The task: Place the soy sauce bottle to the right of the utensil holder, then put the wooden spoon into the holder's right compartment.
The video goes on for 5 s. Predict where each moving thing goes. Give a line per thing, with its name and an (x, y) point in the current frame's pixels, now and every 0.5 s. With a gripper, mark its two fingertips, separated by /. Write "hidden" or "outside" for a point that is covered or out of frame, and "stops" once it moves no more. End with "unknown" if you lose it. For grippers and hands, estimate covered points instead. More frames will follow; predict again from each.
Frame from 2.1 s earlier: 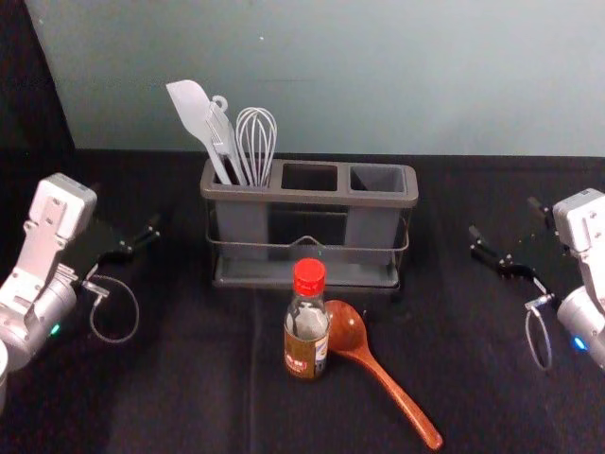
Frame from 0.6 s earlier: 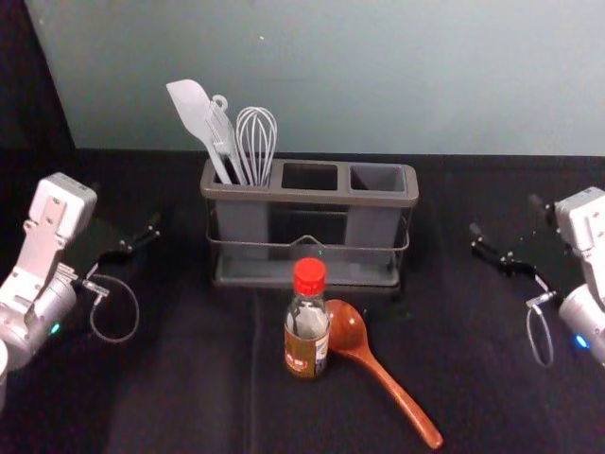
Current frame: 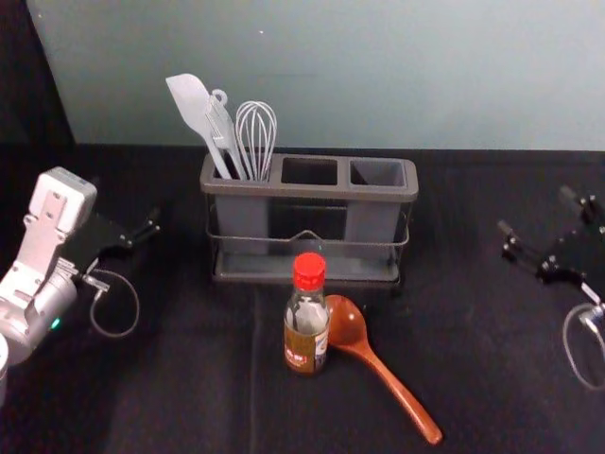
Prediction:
soy sauce bottle with red cap: (307, 321) (307, 321) (307, 321) (307, 321) (307, 321) (307, 321) (307, 321) (308, 317) (316, 309) (369, 293) (471, 267)
robot's right gripper: (499, 233)/(558, 200) (492, 269)/(544, 225) (396, 330)/(433, 271) (336, 344)/(370, 282) (299, 316)/(336, 260) (278, 299)/(316, 245) (279, 296)/(316, 244) (287, 284)/(307, 255) (291, 275)/(307, 251) (358, 260)/(375, 237) (489, 227)/(509, 209)

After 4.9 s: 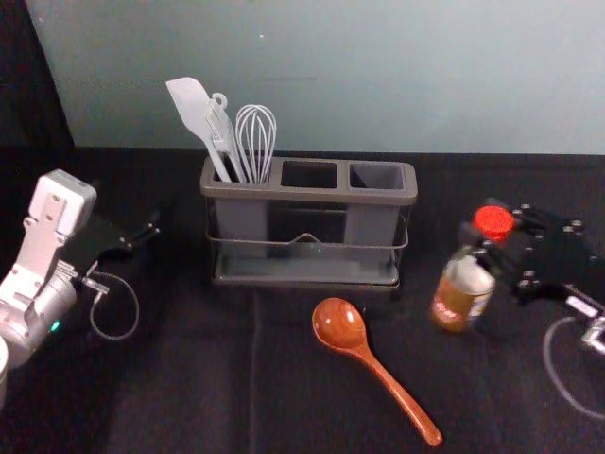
soy sauce bottle with red cap: (471, 271) (474, 251) (472, 233) (455, 229) (450, 230) stops
robot's right gripper: (466, 233)/(486, 213) (504, 213)/(525, 198) (464, 187)/(484, 174) (448, 184)/(468, 172) (441, 188)/(461, 176) (436, 190)/(465, 172) (431, 196)/(480, 162) (447, 176)/(499, 138) (446, 186)/(499, 141) (366, 296)/(408, 244) (330, 350)/(372, 304)

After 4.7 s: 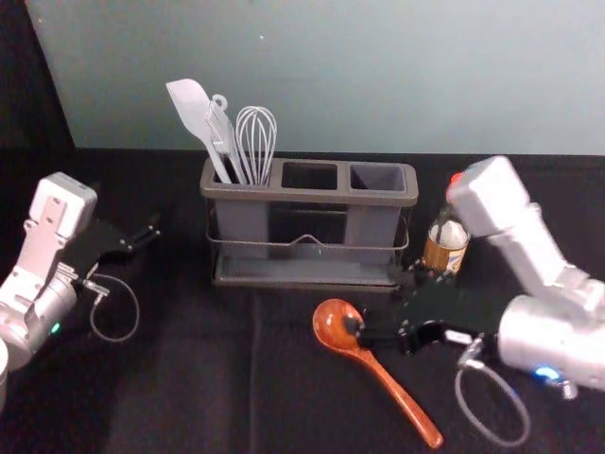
wooden spoon: (372, 365) (372, 364) (372, 363) (372, 362) (372, 362) (372, 362) (372, 351) (372, 331) (372, 296) (378, 190) (377, 100)
robot's right gripper: (348, 326)/(388, 276) (327, 353)/(369, 311) (328, 350)/(370, 313) (318, 341)/(360, 303) (313, 342)/(354, 305) (312, 342)/(352, 305) (314, 339)/(349, 308) (316, 326)/(351, 293) (306, 264)/(345, 227) (323, 144)/(372, 104) (324, 35)/(381, 2)

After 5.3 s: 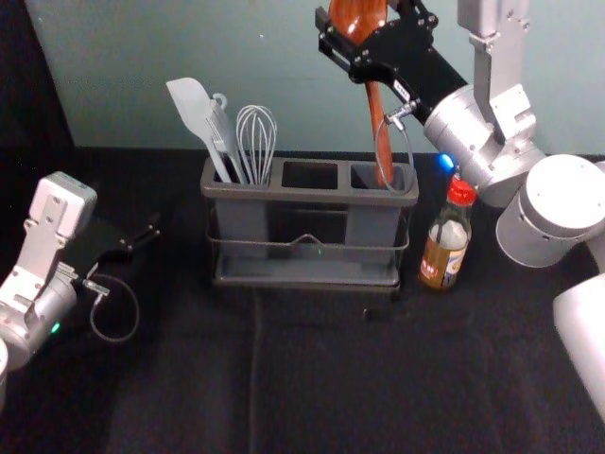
wooden spoon: (369, 71) (362, 75) (367, 95) (378, 121) (376, 149) (376, 170) (378, 179) (375, 184) (376, 185) (385, 190) (390, 191)
robot's right gripper: (320, 18)/outside (314, 27)/outside (319, 41)/(370, 13) (337, 67)/(388, 37) (339, 114)/(385, 80) (353, 138)/(395, 104) (357, 150)/(398, 117) (353, 157)/(394, 124) (352, 158)/(396, 122) (351, 159)/(399, 120) (353, 157)/(402, 117)

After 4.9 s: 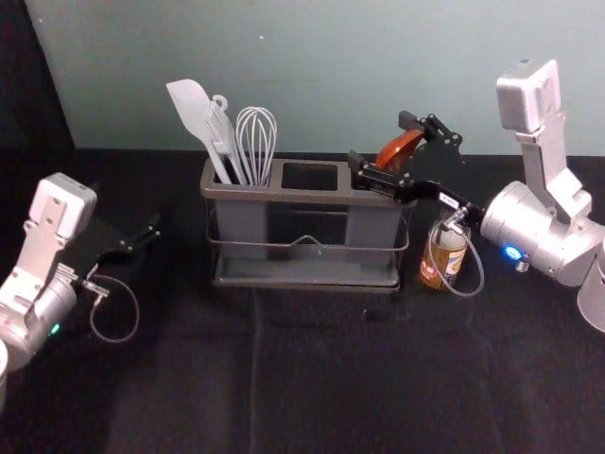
robot's right gripper: (351, 159)/(399, 120) (372, 129)/(427, 90) (431, 99)/(498, 65) (513, 111)/(588, 88) (557, 158)/outside (537, 197)/(603, 189) (518, 217)/(581, 208) (512, 225)/(575, 216) stops

